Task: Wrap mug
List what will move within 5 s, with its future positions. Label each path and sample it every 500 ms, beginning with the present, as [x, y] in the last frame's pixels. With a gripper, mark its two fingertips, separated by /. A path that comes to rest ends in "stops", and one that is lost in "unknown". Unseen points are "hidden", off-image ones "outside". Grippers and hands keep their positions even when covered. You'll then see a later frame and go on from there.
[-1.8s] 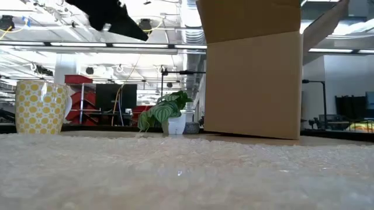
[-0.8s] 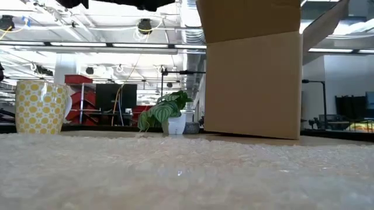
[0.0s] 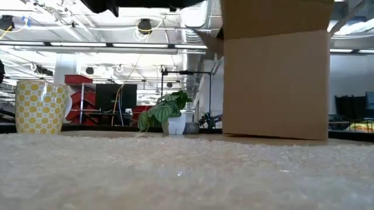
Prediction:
cardboard box: [275, 74] [277, 75] [277, 80] [278, 82] [279, 84] [277, 83] [275, 79] [268, 76] [263, 75] stops
left gripper: [209, 0]/[200, 0] outside [236, 26]/[229, 30] [237, 34]/[232, 38] [236, 46]/[233, 48] [219, 33]/[217, 36] [185, 28]/[183, 31] [160, 35]/[157, 38] [130, 35]/[128, 38] [91, 42]/[88, 45] [51, 65]/[52, 65]
right gripper: outside outside [255, 15]/[270, 13] [257, 23]/[271, 21] [262, 43]/[264, 35] [260, 58]/[259, 49] [258, 54]/[260, 50] [250, 46]/[253, 42] outside outside outside

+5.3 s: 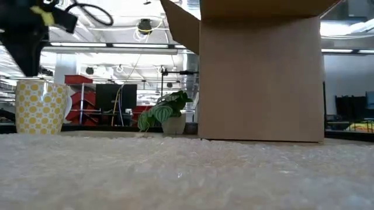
yellow patterned mug: [41, 109] [32, 108] [68, 54] [117, 56] [134, 67] [143, 77] [133, 82] [128, 83] [129, 84] [131, 86] [133, 88]
bubble wrap sheet: [184, 169] [184, 169] [184, 169] [184, 169] [184, 170] [184, 171] [184, 171] [184, 171] [187, 155] [193, 129] [199, 102]
left gripper: [30, 76]/[36, 75] [28, 94]/[33, 92] [52, 27]/[57, 24] [87, 27]/[95, 21] [95, 35]/[109, 28] [95, 39]/[116, 33] [51, 36]/[99, 25] [17, 98]/[46, 92] [18, 138]/[26, 135] [34, 133]/[44, 130] [50, 127]/[61, 124]
right gripper: outside outside outside outside outside outside [320, 19]/[288, 8] [252, 49]/[242, 31] [197, 73]/[204, 55] [182, 77]/[193, 71] [167, 82]/[181, 88]

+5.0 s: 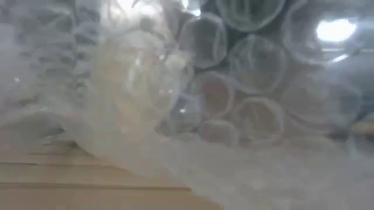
yellow patterned mug: [133, 88] [127, 94] [124, 97] [133, 101] [148, 85] [150, 80] [148, 94] [149, 101] stops
bubble wrap sheet: [199, 102] [199, 102] [200, 104] [210, 117] [207, 146] [200, 160] [199, 160] [199, 161] [199, 162] [198, 166] [194, 165]
left gripper: [50, 127]/[61, 124] [43, 128]/[55, 124] [41, 128]/[53, 125] [56, 138]/[67, 134] [65, 140]/[79, 137] [62, 125]/[72, 121] [53, 108]/[58, 104] [49, 109]/[54, 107] [49, 121]/[56, 119] [47, 128]/[55, 127] [53, 120]/[65, 120]
right gripper: [167, 82]/[181, 88] [157, 86]/[169, 92] [147, 89]/[158, 94] [154, 91]/[163, 96] [171, 75]/[178, 80] [174, 72]/[181, 78] [171, 87]/[180, 94] [173, 94]/[182, 102] [174, 86]/[183, 96] [171, 49]/[180, 56] [169, 33]/[162, 10]

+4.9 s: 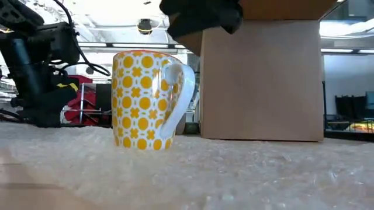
bubble wrap sheet: [196, 167] [186, 157] [175, 145] [161, 123] [163, 122] [165, 117] [163, 123] [161, 128] [161, 129] [164, 128] [165, 131]
left gripper: [46, 129]/[58, 129] [84, 86]/[93, 85] [112, 44]/[118, 42] [103, 17]/[110, 15] [115, 26]/[123, 23] [119, 16]/[126, 14] [107, 17]/[116, 14] [82, 49]/[90, 44] [57, 82]/[65, 77] [32, 67]/[58, 58] [77, 80]/[88, 73]
right gripper: [169, 33]/[162, 10] outside outside [178, 33]/[169, 8] [182, 41]/[168, 7] [183, 40]/[168, 7] [154, 34]/[144, 11] [141, 37]/[131, 20] [147, 47]/[139, 34] [159, 63]/[169, 64] [159, 63]/[169, 64]

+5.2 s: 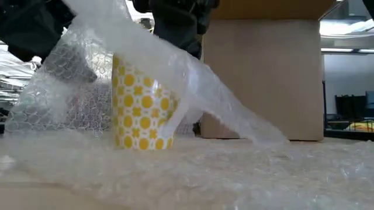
yellow patterned mug: [150, 101] [152, 100] [153, 97] [153, 97] [156, 97] [162, 97] [163, 97] [165, 97] [163, 97] stops
bubble wrap sheet: [165, 131] [177, 121] [191, 100] [175, 95] [179, 101] [200, 113] [200, 107] [208, 112] [196, 113] [173, 111] [164, 111]
left gripper: [91, 83]/[97, 78] [95, 75]/[108, 65] [77, 72]/[94, 53] [91, 81]/[100, 72] [96, 88]/[102, 82] [92, 88]/[98, 82] [94, 88]/[99, 82] [99, 88]/[103, 83] [95, 87]/[101, 81] [81, 82]/[89, 75] [72, 71]/[93, 63]
right gripper: [159, 63]/[169, 64] [159, 61]/[170, 62] [159, 52]/[171, 54] [167, 37]/[181, 40] [133, 45]/[148, 44] [144, 51]/[154, 52] [146, 51]/[156, 52] [149, 51]/[158, 52] [140, 51]/[151, 52] [141, 49]/[152, 50] [149, 47]/[160, 49]

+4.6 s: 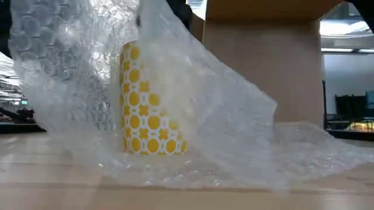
bubble wrap sheet: [167, 111] [162, 111] [167, 111] [183, 108] [207, 104] [221, 101] [222, 99] [222, 99] [207, 117] [201, 112] [205, 104]
left gripper: [76, 80]/[85, 73] [70, 68]/[96, 58] [106, 54]/[122, 44] [111, 51]/[130, 36] [97, 56]/[127, 33] [86, 57]/[119, 26] [78, 53]/[107, 17] [78, 53]/[108, 18] [74, 41]/[92, 19] stops
right gripper: [143, 48]/[154, 50] [152, 47]/[162, 48] [154, 48]/[164, 49] [158, 49]/[168, 51] [162, 52]/[173, 54] [164, 53]/[176, 54] [161, 50]/[175, 51] [175, 52]/[186, 51] [155, 51]/[166, 52] [167, 50]/[179, 52] [158, 34]/[170, 33]

